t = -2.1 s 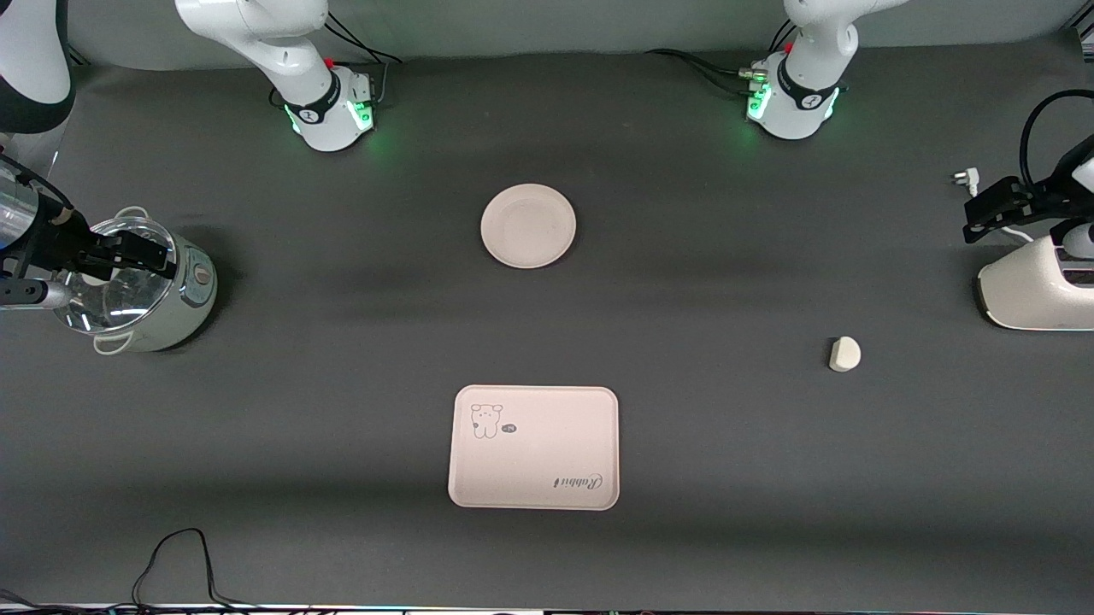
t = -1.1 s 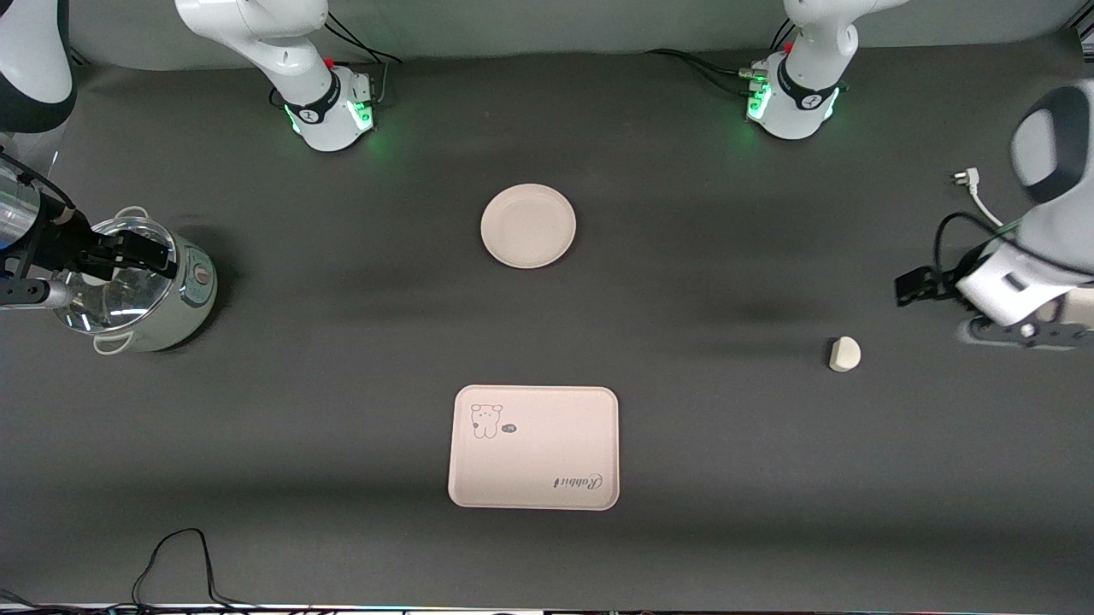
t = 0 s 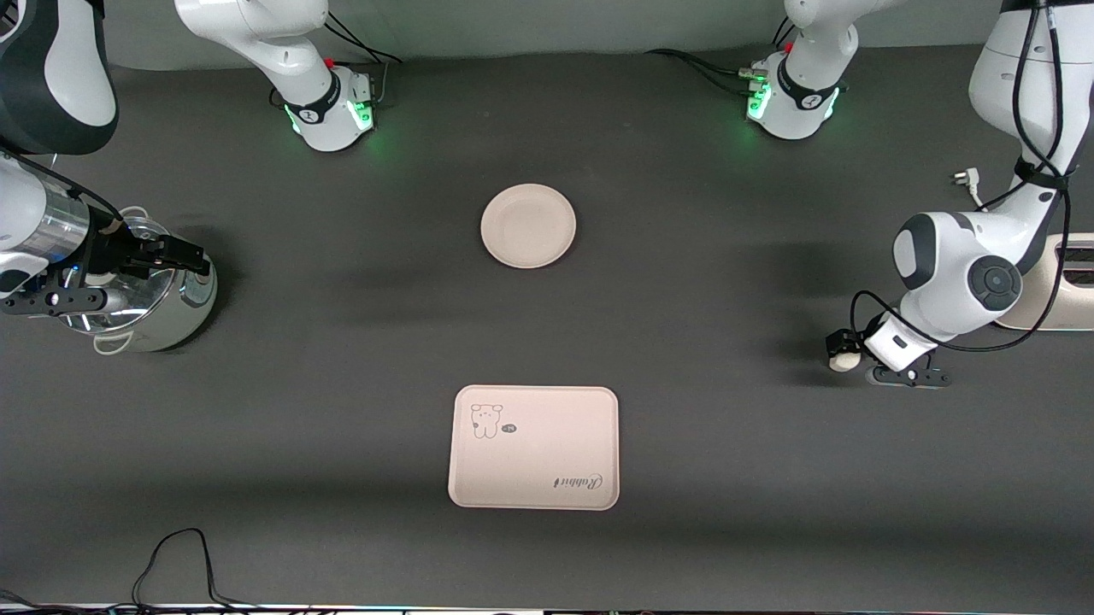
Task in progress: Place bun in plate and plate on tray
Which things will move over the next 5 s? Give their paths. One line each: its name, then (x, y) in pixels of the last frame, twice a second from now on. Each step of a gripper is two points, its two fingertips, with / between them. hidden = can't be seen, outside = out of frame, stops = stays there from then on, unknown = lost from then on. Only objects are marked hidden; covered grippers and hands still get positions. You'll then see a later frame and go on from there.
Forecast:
small white bun: (844, 354) (843, 353) (836, 347) hidden hidden hidden hidden (525, 224) hidden hidden (525, 224)
robot's left gripper: (832, 353)/(875, 356) (838, 357)/(859, 358) (829, 343)/(843, 344) (696, 259)/(706, 258) (582, 206)/(591, 205) (536, 203)/(544, 202) (523, 219)/(534, 217) (514, 224)/(546, 216) (501, 240)/(543, 229) (533, 262)/(582, 255) (629, 290)/(691, 286)
robot's right gripper: (149, 273)/(205, 270) (185, 274)/(234, 272) (243, 292)/(275, 299) (286, 298)/(308, 309) (303, 291)/(326, 302) (323, 281)/(346, 291) (338, 281)/(359, 290) (325, 292)/(346, 299) (316, 304)/(336, 313) (320, 294)/(340, 303) (342, 268)/(362, 271)

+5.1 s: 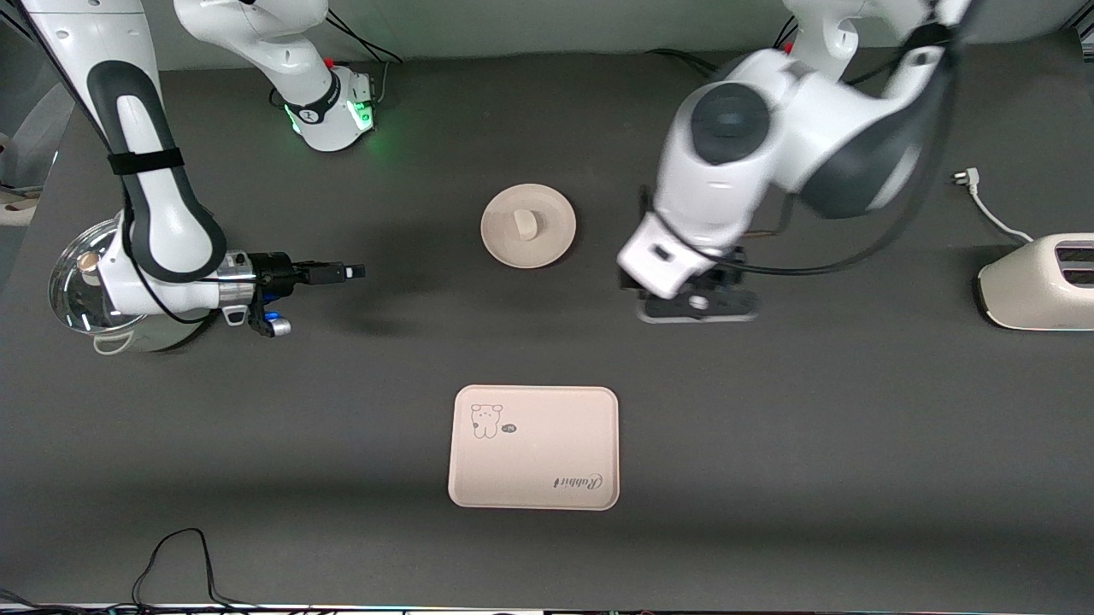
small white bun: (525, 224) (525, 224) (525, 224) (525, 224) (525, 224) (525, 224) (525, 224) (525, 224) (527, 227) (530, 237) (533, 279)
round beige plate: (528, 226) (528, 226) (528, 226) (528, 226) (528, 226) (528, 226) (528, 226) (528, 226) (529, 230) (533, 241) (537, 283)
robot's left gripper: (645, 293)/(708, 291) (830, 293)/(906, 303) (954, 294)/(1032, 305) (946, 247)/(1018, 255) (945, 241)/(1016, 249) (949, 245)/(1020, 249) (959, 248)/(1029, 250) stops
robot's right gripper: (343, 267)/(364, 270) (363, 268)/(388, 271) (374, 262)/(400, 265) (397, 248)/(424, 252) (432, 225)/(459, 229) (455, 215)/(482, 219) (467, 212)/(491, 215) (477, 214)/(497, 217) (488, 218)/(492, 218) (493, 223)/(495, 223) (500, 262)/(502, 262)

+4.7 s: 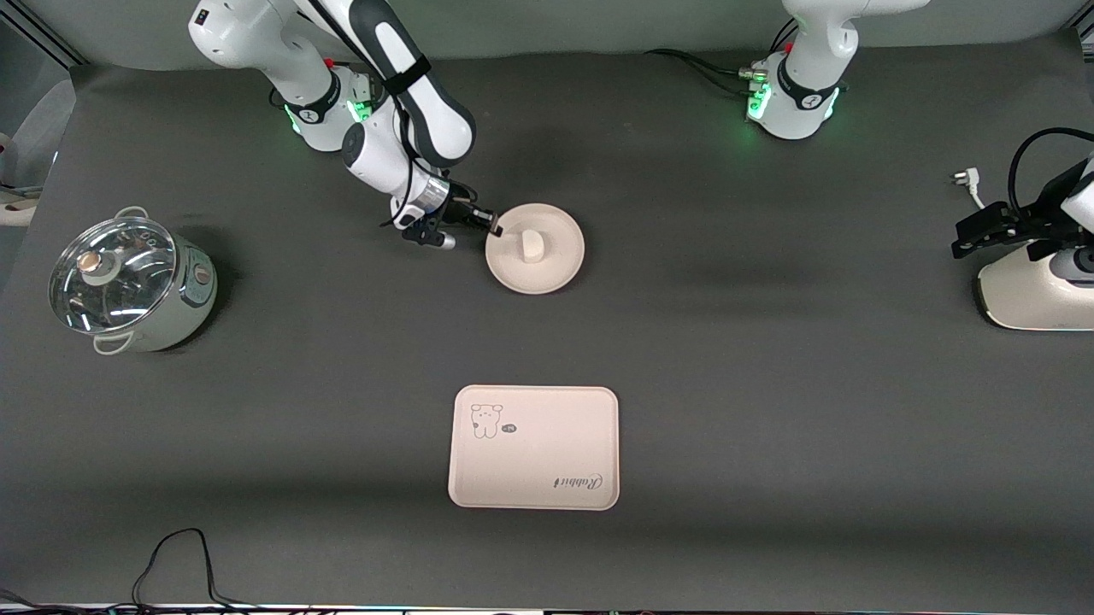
small white bun: (532, 244) (533, 309) (529, 397) (543, 422) (531, 432) (519, 442) stops
round beige plate: (535, 248) (538, 312) (534, 402) (547, 427) (534, 436) (522, 446) stops
robot's right gripper: (497, 234)/(499, 234) (499, 293)/(500, 293) (495, 379)/(497, 380) (508, 402)/(510, 403) (484, 421)/(486, 422) (470, 417)/(488, 427) (415, 398)/(451, 409) (314, 359)/(365, 359) (229, 312)/(287, 312) (169, 296)/(225, 299) (128, 264)/(185, 262)

